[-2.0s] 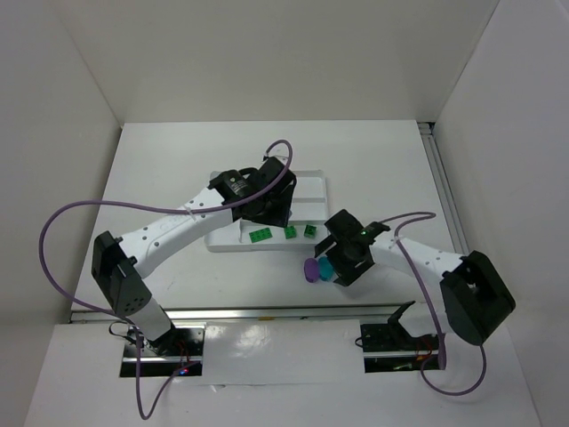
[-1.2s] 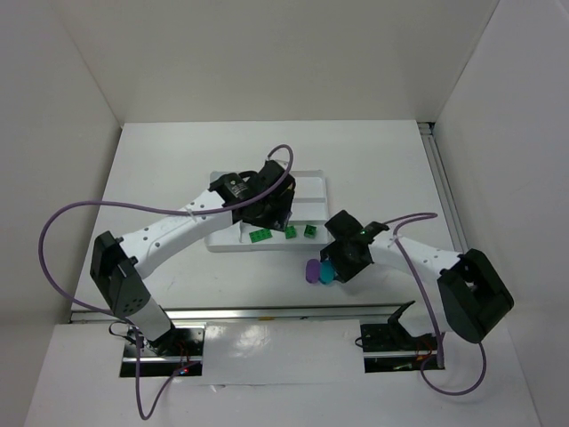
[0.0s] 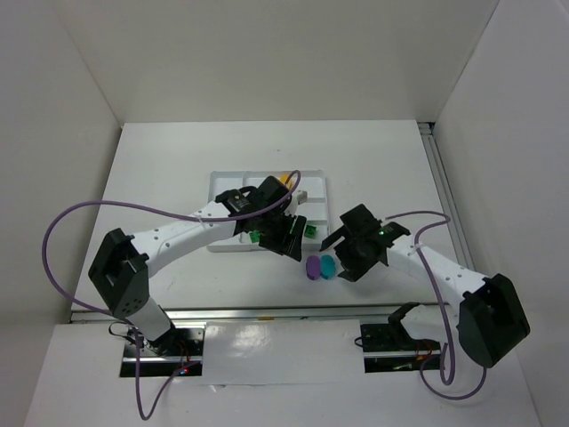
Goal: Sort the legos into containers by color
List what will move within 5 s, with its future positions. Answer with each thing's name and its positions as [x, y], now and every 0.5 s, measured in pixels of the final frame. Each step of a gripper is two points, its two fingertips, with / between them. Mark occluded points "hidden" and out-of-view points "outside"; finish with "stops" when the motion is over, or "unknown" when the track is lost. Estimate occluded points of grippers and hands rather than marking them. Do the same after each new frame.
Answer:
purple rounded lego: [313, 268] [313, 268] [314, 264] [316, 265] [325, 270] [327, 272] [334, 275] [334, 264] [333, 255] stops
teal rounded lego: [327, 267] [327, 267] [328, 262] [330, 263] [339, 268] [338, 265] [345, 266] [343, 254] [341, 244] stops
robot's left gripper: [283, 253]/[300, 259] [281, 252]/[298, 258] [280, 251]/[297, 258] [279, 251]/[296, 259] [280, 252]/[296, 260] [280, 252]/[297, 259] [286, 254]/[301, 261] [318, 266]/[329, 273] [314, 254]/[325, 259] [322, 246]/[331, 251] [326, 247]/[333, 252]
robot's right gripper: [323, 250]/[339, 273] [325, 256]/[335, 282] [322, 253]/[329, 279] [318, 250]/[325, 273] [333, 259]/[342, 282] [334, 253]/[344, 277] [342, 255]/[351, 274] [342, 237]/[353, 256] [338, 233]/[350, 250] stops

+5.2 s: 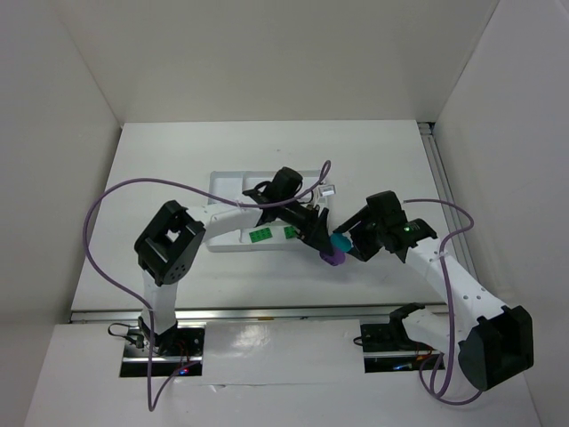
purple rounded lego: [333, 255] [333, 254] [333, 254] [327, 239] [324, 222] [321, 222] [297, 225] [254, 203] [254, 197] [257, 207] [256, 210]
teal rounded lego: [341, 243] [340, 241] [339, 240] [331, 226] [325, 207] [327, 206] [344, 201] [326, 203] [323, 206] [323, 207] [302, 209]
robot's left gripper: [327, 249]/[333, 254] [327, 254]/[333, 257] [327, 257]/[331, 258] [321, 245]/[325, 245] [320, 225]/[321, 225] [319, 225]/[320, 225] [292, 228]/[295, 226] [242, 204]/[251, 202] [253, 194]/[262, 193] [253, 212]/[263, 211] [247, 203]/[274, 203]
robot's right gripper: [336, 231]/[347, 249] [338, 231]/[347, 245] [338, 230]/[347, 244] [328, 216]/[347, 236] [320, 202]/[334, 209] [325, 201]/[332, 205] [348, 189]/[355, 195] [329, 190]/[337, 195] [320, 195]/[328, 199] stops

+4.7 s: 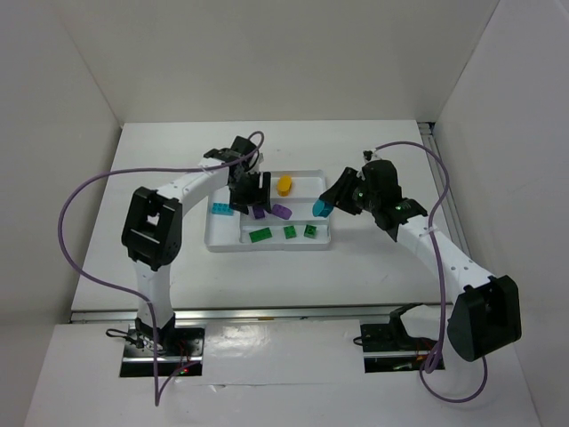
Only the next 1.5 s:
teal rounded lego: [323, 207] [284, 210] [247, 217] [225, 220]
robot's left gripper: [248, 213]/[269, 211] [231, 165]/[260, 162] [182, 153]/[213, 142] [184, 164]/[214, 154]
robot's right gripper: [321, 197]/[330, 201] [296, 197]/[305, 200] [233, 211]/[242, 211] [228, 199]/[252, 199]

